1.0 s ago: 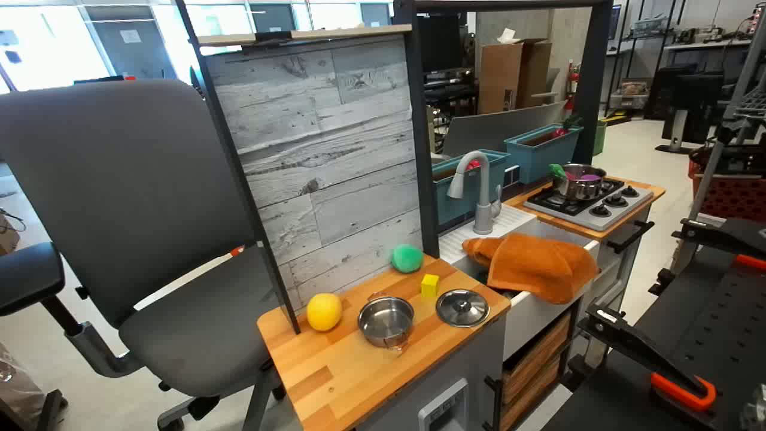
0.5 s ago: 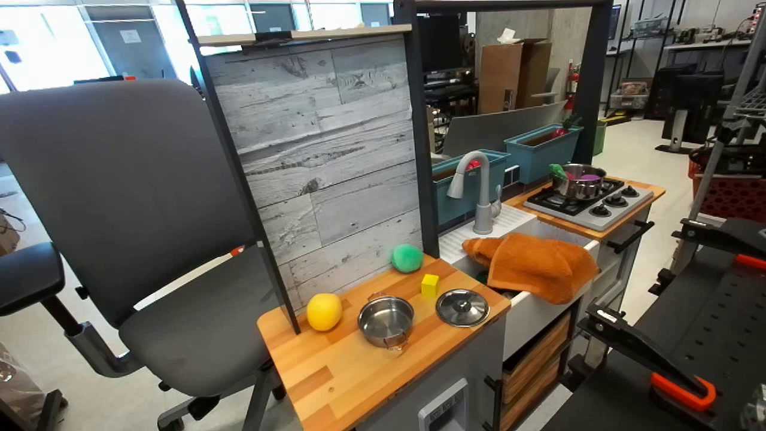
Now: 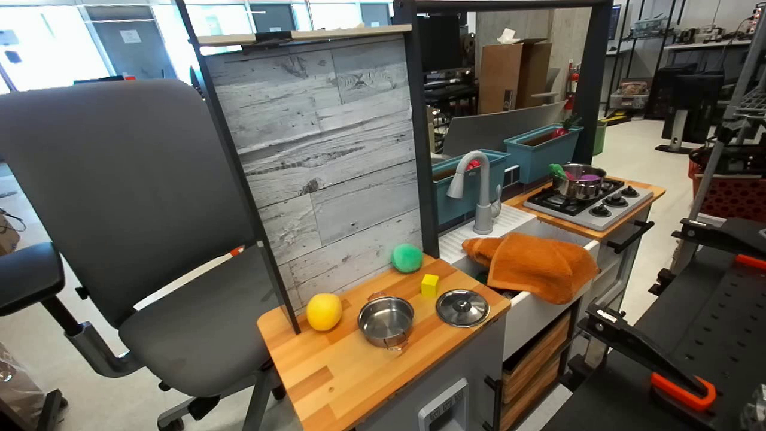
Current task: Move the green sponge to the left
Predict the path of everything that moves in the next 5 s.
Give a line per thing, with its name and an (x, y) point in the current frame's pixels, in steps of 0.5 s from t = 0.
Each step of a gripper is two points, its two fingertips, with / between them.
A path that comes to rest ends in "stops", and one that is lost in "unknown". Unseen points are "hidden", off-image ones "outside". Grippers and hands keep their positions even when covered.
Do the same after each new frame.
gripper: outside (666, 14)/outside (538, 98)/(496, 84) (462, 132)/(418, 124) (447, 146)/(404, 140) (439, 169)/(396, 165) (426, 196)/(383, 192) (424, 218)/(384, 213) (429, 246)/(390, 241) (427, 265)/(396, 261) (416, 267)/(405, 266)

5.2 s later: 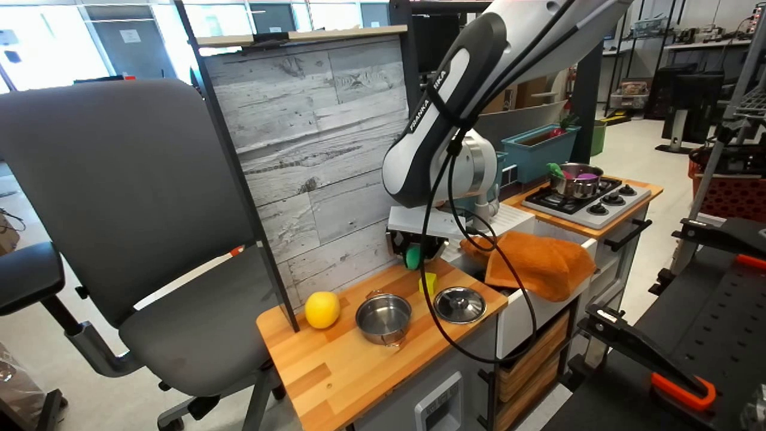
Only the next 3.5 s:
green round sponge: (412, 256) (409, 264) (385, 279) hidden hidden (356, 285) stops
gripper: (416, 267)/(407, 266) (406, 282)/(406, 282) (384, 294)/(384, 294) (371, 299)/(371, 299) (357, 295)/(357, 295) (363, 288)/(347, 296) (372, 280)/(337, 298) (368, 279)/(332, 297)

